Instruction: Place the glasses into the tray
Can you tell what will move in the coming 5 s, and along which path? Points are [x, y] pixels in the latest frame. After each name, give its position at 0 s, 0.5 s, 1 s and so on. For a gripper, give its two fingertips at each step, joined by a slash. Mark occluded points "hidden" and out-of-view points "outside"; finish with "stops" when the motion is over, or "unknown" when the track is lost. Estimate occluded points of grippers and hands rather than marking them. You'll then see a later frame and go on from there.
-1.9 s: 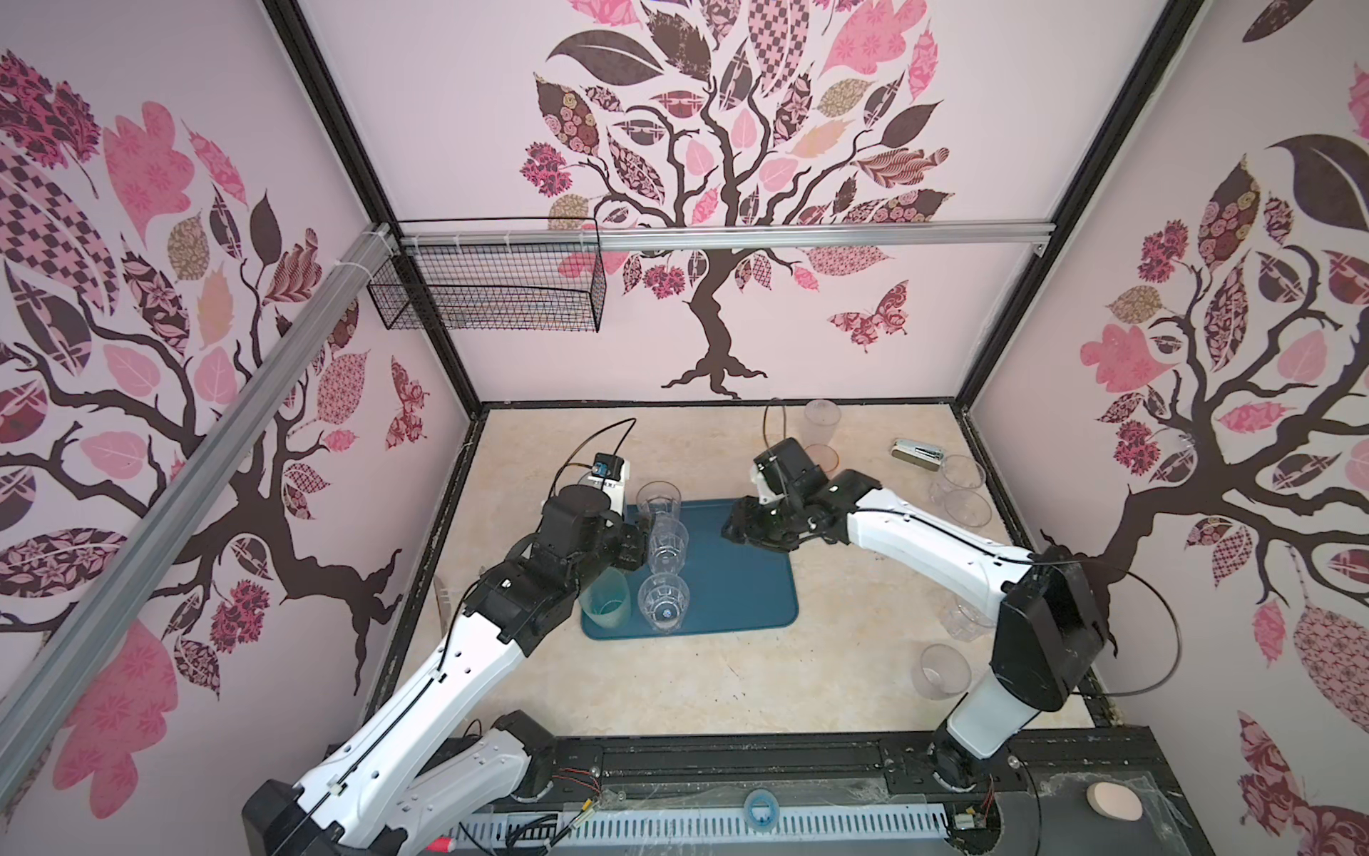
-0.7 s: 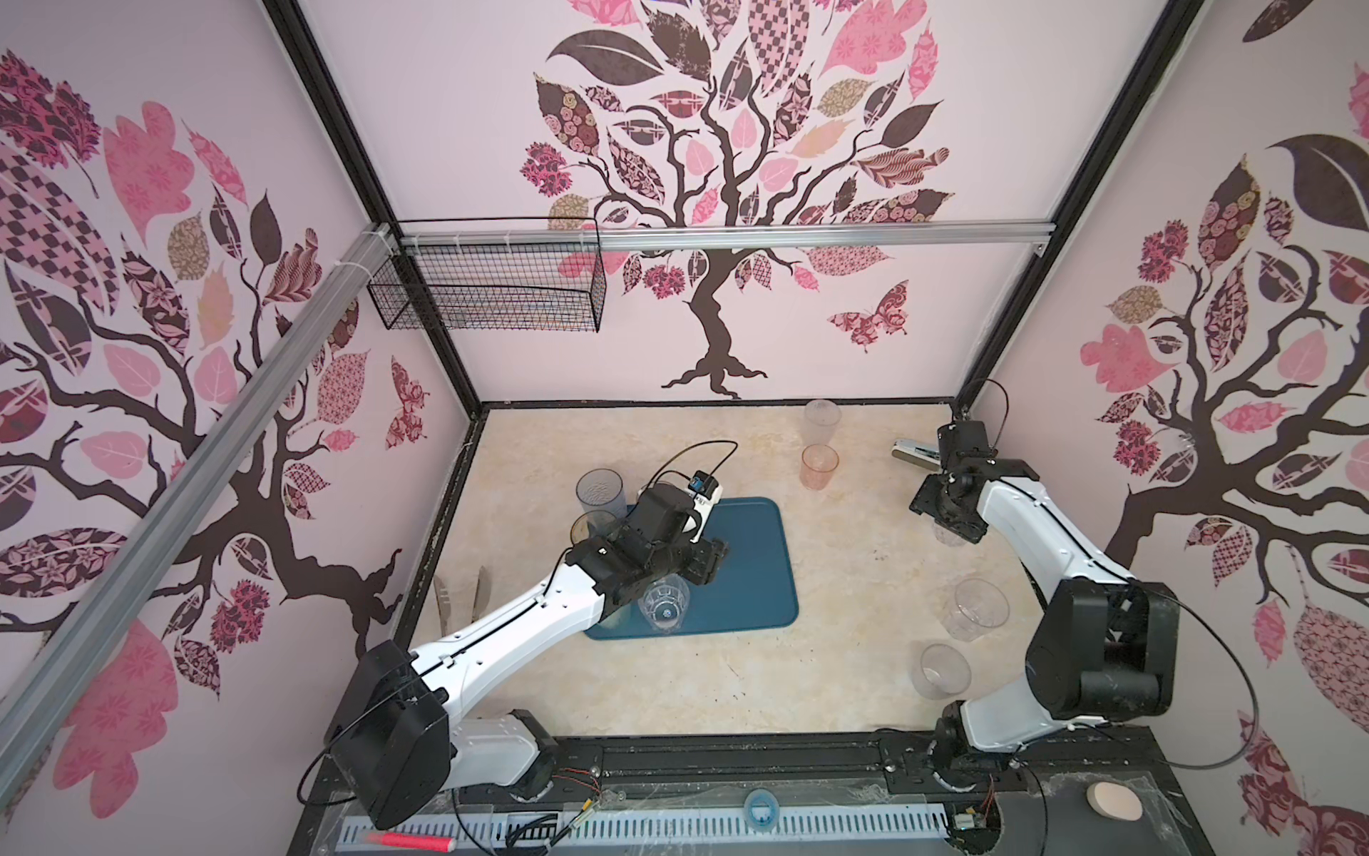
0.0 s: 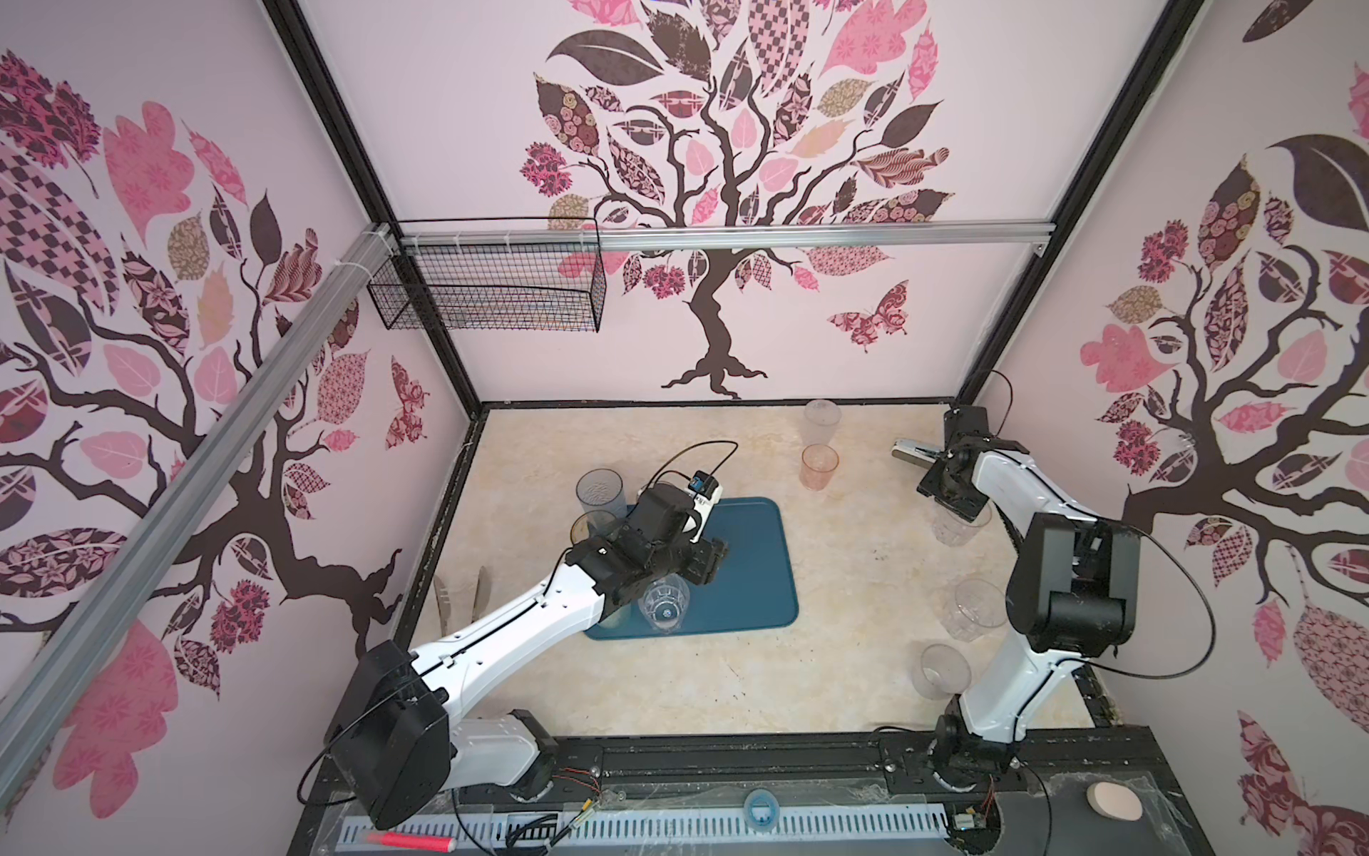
clear faceted glass: [958, 516] [948, 522] [892, 508] [777, 503] [723, 510] [715, 511] stops
robot's left gripper: [699, 531]/[728, 547] [698, 530]/[727, 547] [687, 520]/[718, 535] [635, 498]/[671, 506] [613, 510]/[650, 516] [616, 513]/[653, 520] [623, 515]/[659, 522] [666, 531]/[699, 544] stops
robot's right gripper: [932, 492]/[960, 509] [928, 505]/[933, 508] [871, 510]/[875, 511] [747, 492]/[751, 492] [698, 505]/[701, 505] [688, 505]/[697, 505] [688, 492]/[702, 491] [749, 481]/[775, 494] [723, 496]/[743, 510] [716, 499]/[735, 513] [714, 487]/[738, 501]

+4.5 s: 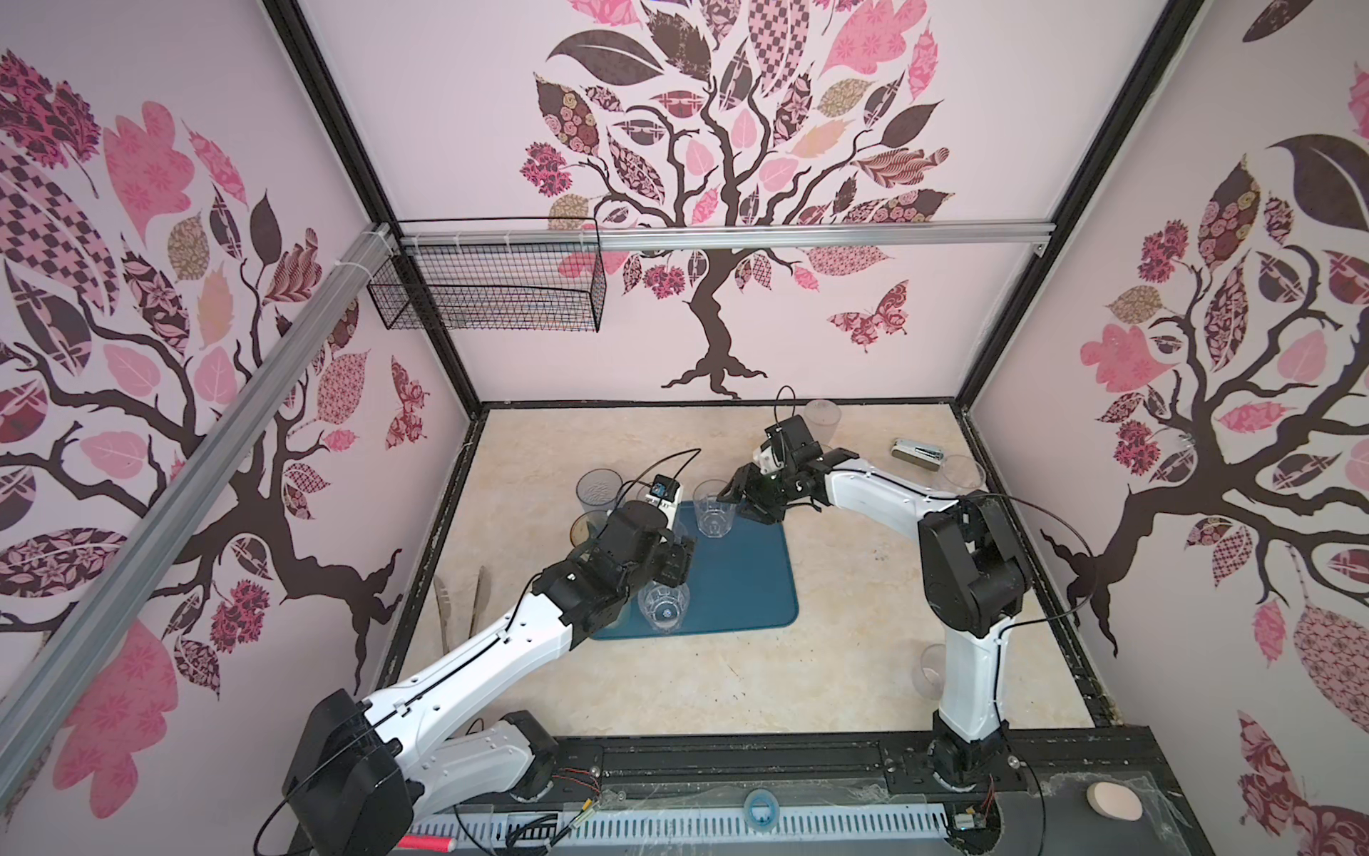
clear faceted glass: hidden hidden hidden [973, 608] [972, 607] [963, 600] [928, 578] [840, 578] [770, 577] [735, 569] [712, 554]
robot's left gripper: [661, 527]/[695, 540] [661, 527]/[694, 541] [690, 520]/[722, 536] [700, 525]/[731, 541] [701, 521]/[733, 536] [701, 523]/[733, 538] [695, 518]/[728, 534] [634, 505]/[671, 516] [581, 525]/[620, 527] [570, 534]/[608, 534] [574, 534]/[612, 534]
robot's right gripper: [716, 499]/[735, 513] [714, 487]/[738, 501] [848, 488]/[883, 501] [927, 569]/[968, 593] [936, 568]/[968, 592] [940, 577]/[949, 585] [905, 545]/[908, 546] [800, 559]/[803, 559] [757, 590]/[760, 589] [705, 573]/[708, 572] [689, 561]/[692, 559]

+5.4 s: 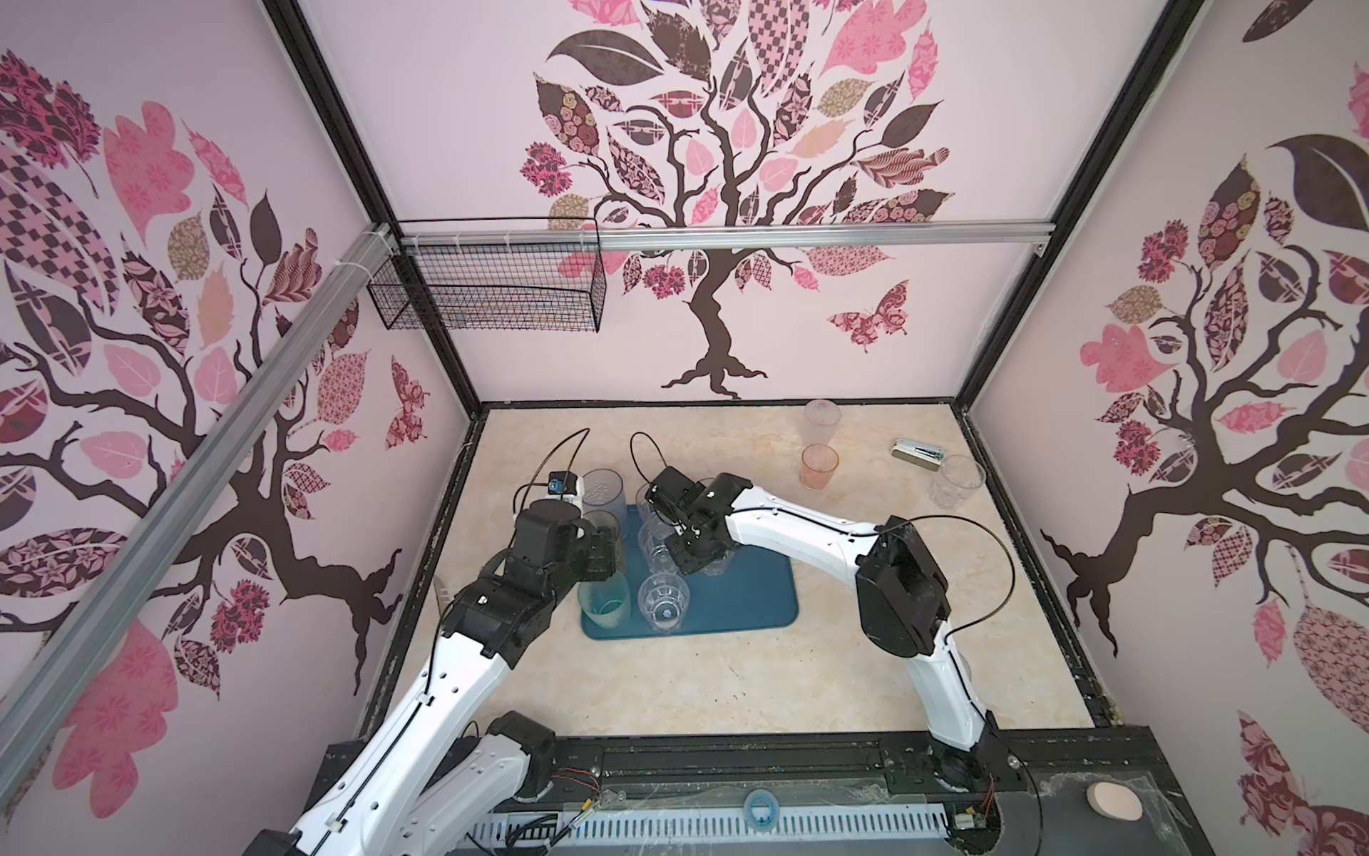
clear faceted glass: [954, 481] [954, 481] [954, 481] [954, 481] [954, 481] [954, 481] [954, 481] [951, 483] [939, 478] [903, 470] [792, 576]
robot's left gripper: [576, 532]/[614, 532] [582, 532]/[619, 532] [624, 518]/[660, 527] [691, 535]/[723, 552] [693, 532]/[725, 550] [687, 536]/[720, 554] [687, 532]/[720, 550] [680, 528]/[714, 546] [650, 514]/[686, 527] [586, 505]/[624, 507] [561, 544]/[598, 537]
robot's right gripper: [691, 557]/[698, 553] [695, 561]/[714, 549] [776, 532]/[812, 525] [861, 609]/[902, 613] [895, 594]/[934, 612] [924, 505]/[954, 530] [975, 465]/[993, 493] [961, 477]/[972, 496] [958, 497]/[960, 501] [909, 487]/[912, 490] [808, 589]/[813, 589]

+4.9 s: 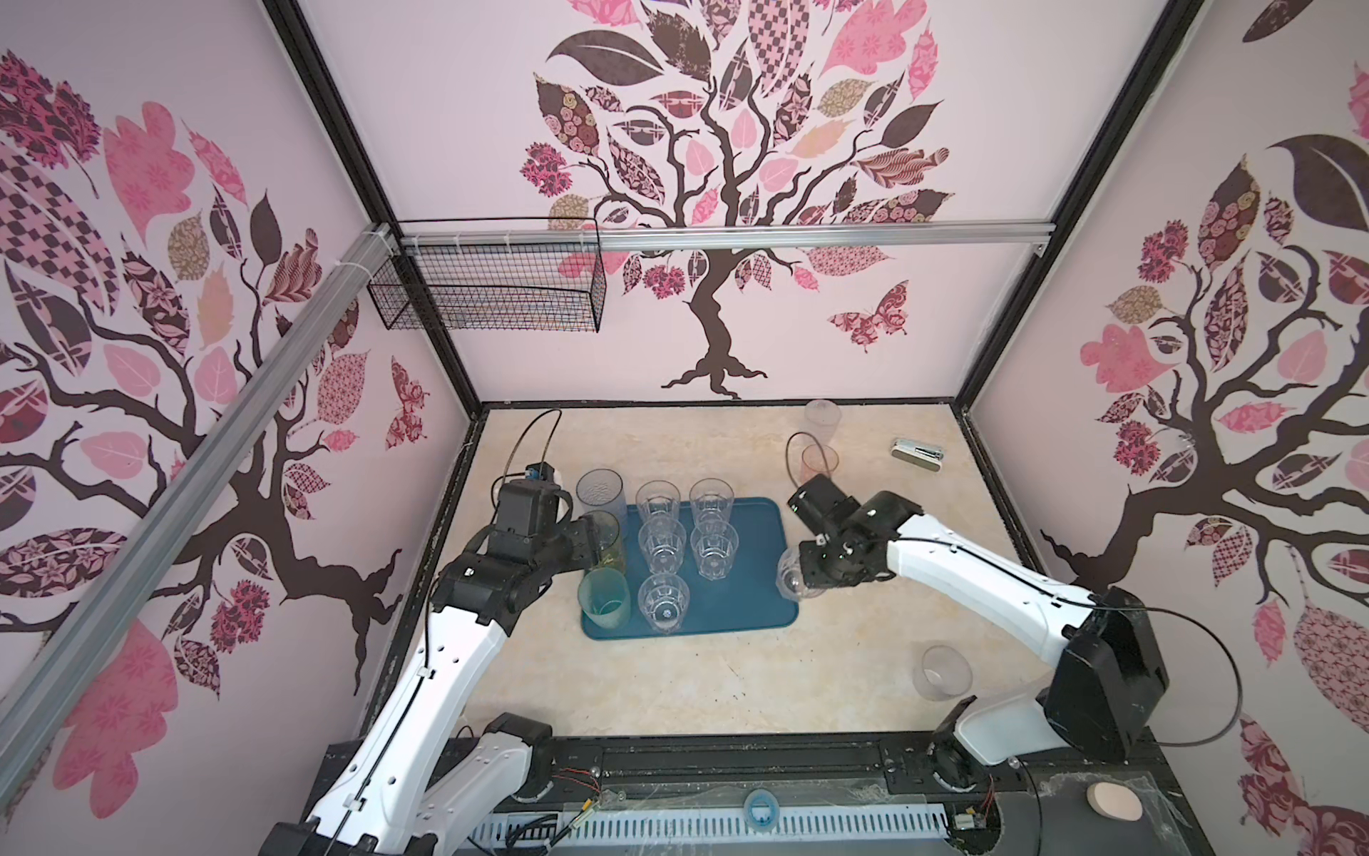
clear faceted glass: [800, 571] [740, 603] [728, 601] [717, 599] stops
robot's left gripper: [560, 537]/[597, 530] [565, 548]/[601, 540] [571, 549]/[606, 542] [572, 547]/[606, 539] [573, 548]/[608, 541] [572, 546]/[607, 540] [624, 521]/[660, 528] [659, 522]/[692, 535] [666, 525]/[698, 539] [674, 515]/[707, 530] [694, 493]/[722, 507]
robot's right gripper: [819, 575]/[824, 574] [761, 601]/[765, 599] [740, 603]/[745, 601] [734, 597]/[738, 595] [732, 599]/[742, 595] [727, 579]/[746, 573] [813, 454]/[836, 459] [855, 417]/[874, 429] [832, 413]/[850, 425] [833, 428]/[839, 432] [845, 424]/[847, 425]

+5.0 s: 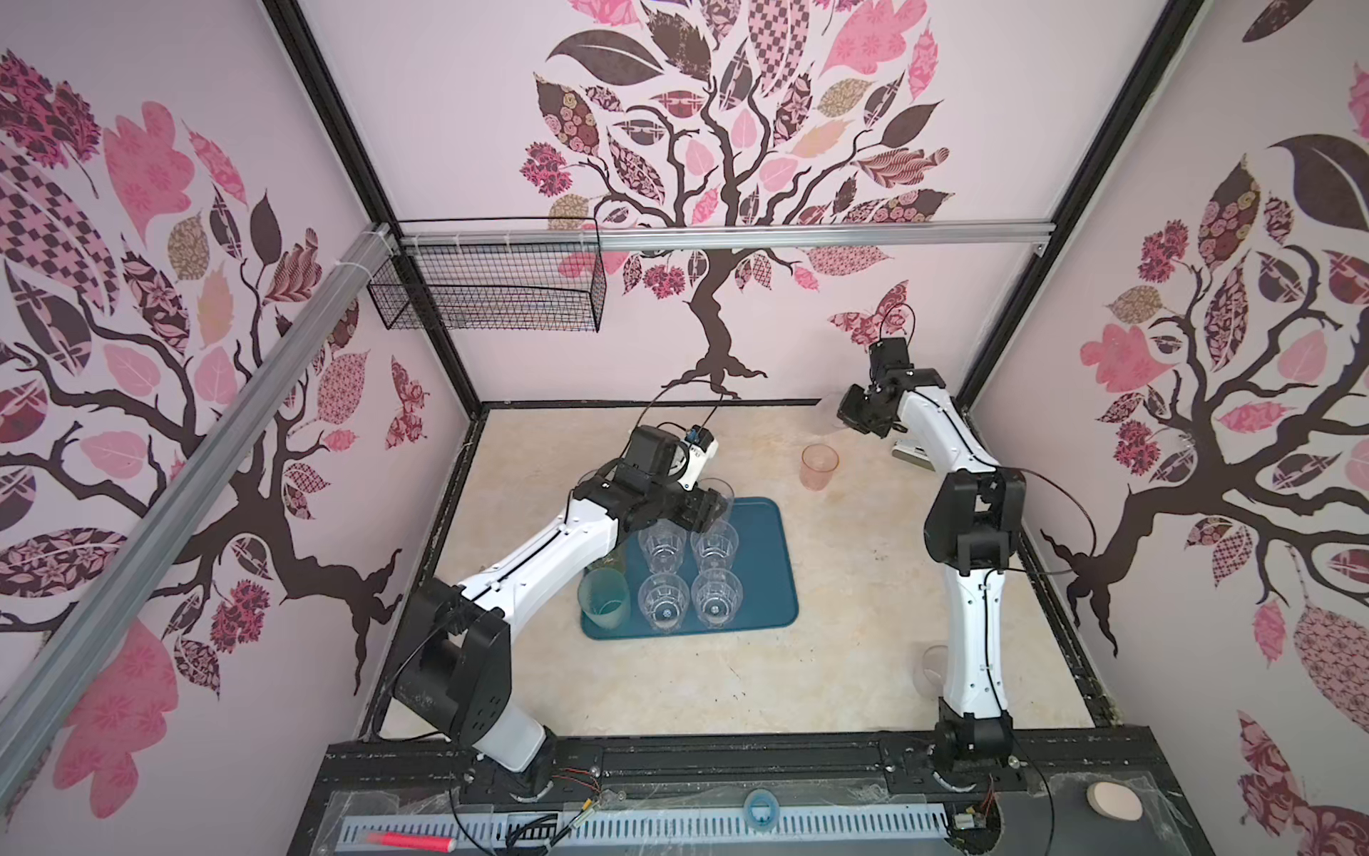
frosted tumbler: [832, 411] [781, 452] [779, 514] [766, 509] stops
pink glass: [817, 464] [817, 464] hidden hidden [817, 464] [817, 464] [817, 464] [817, 464] [817, 464] [813, 464] [799, 493]
robot's left gripper: [696, 491]/[724, 505] [669, 477]/[699, 492] [654, 531]/[682, 547] [671, 535]/[698, 550] [673, 531]/[700, 546] [675, 531]/[702, 547] [674, 507]/[703, 525] [696, 517]/[723, 536] stops
robot's right gripper: [846, 420]/[848, 421] [803, 454]/[806, 455] [799, 517]/[802, 517] [775, 499]/[778, 499] [773, 499]/[776, 499] [766, 491]/[779, 489] [778, 481]/[800, 479] [853, 465]/[878, 472] [826, 455]/[848, 463] [827, 464]/[834, 467] [846, 496]/[849, 496]

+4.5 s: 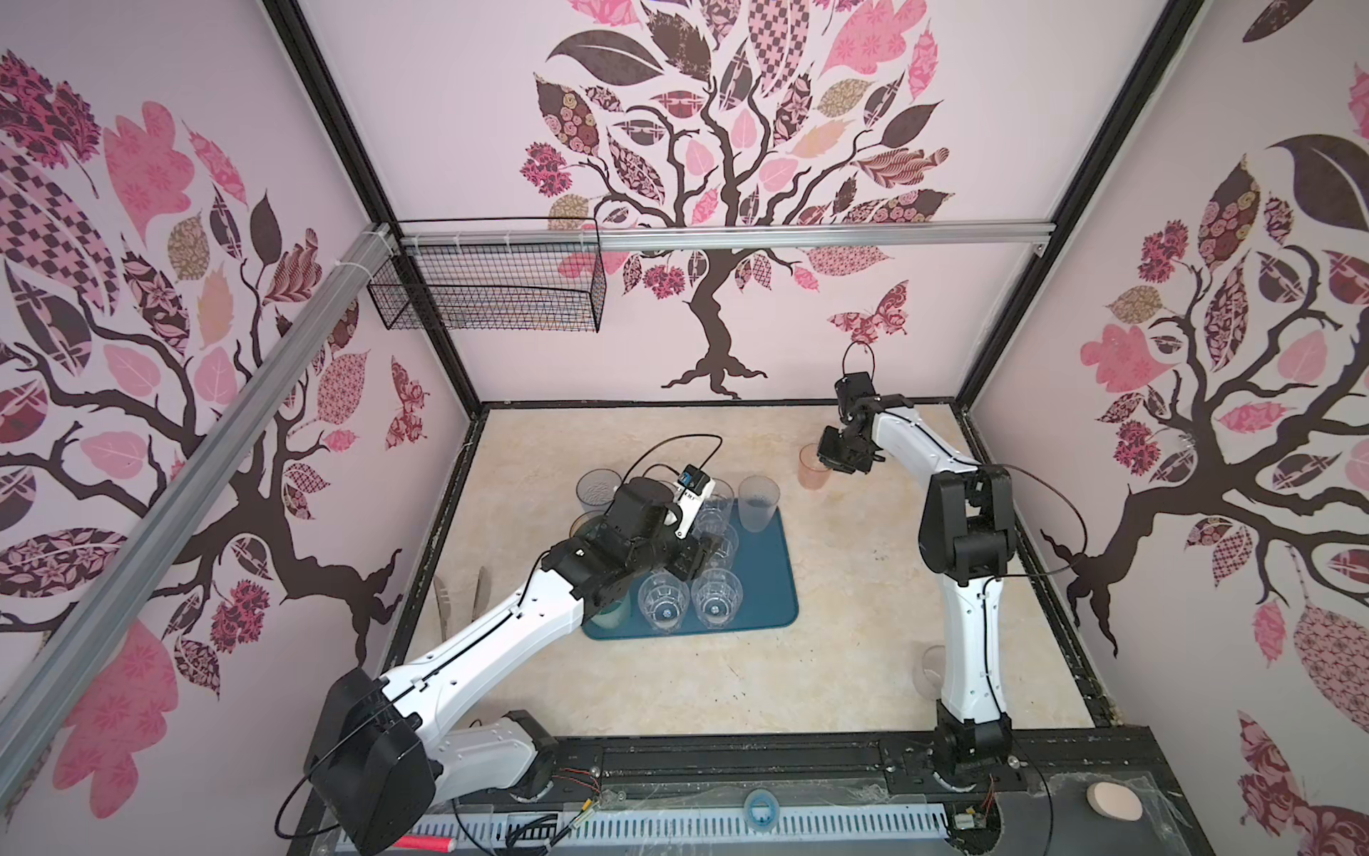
pink glass: [813, 464] [799, 493] [784, 521] [770, 550] stops
robot's left gripper: [693, 522]/[720, 541] [689, 519]/[718, 538] [689, 516]/[718, 535] [685, 521]/[714, 540] [685, 521]/[714, 540] [685, 521]/[714, 540] [685, 521]/[714, 540] [699, 534]/[727, 556] [740, 564]/[765, 591] stops
robot's right gripper: [827, 464]/[834, 467] [846, 496]/[849, 496] [825, 551]/[828, 551] [788, 547]/[791, 547] [778, 539]/[781, 539] [775, 539]/[781, 538] [770, 540]/[787, 537] [806, 530]/[829, 529] [892, 589]/[923, 598] [905, 626]/[940, 640] [903, 646]/[933, 661]

